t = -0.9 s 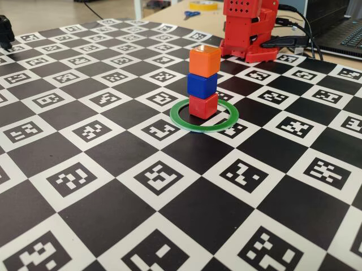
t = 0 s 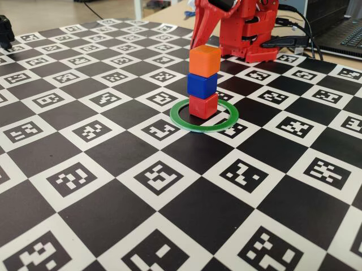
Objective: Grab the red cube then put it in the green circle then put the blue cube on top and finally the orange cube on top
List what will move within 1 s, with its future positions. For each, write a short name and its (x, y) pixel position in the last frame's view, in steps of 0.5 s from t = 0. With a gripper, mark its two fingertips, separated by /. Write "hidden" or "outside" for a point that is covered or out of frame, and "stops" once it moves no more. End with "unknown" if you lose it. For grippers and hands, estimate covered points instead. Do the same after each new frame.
red robot gripper: (190, 50)/(193, 52) (202, 63)/(208, 64) (202, 64)/(208, 66)

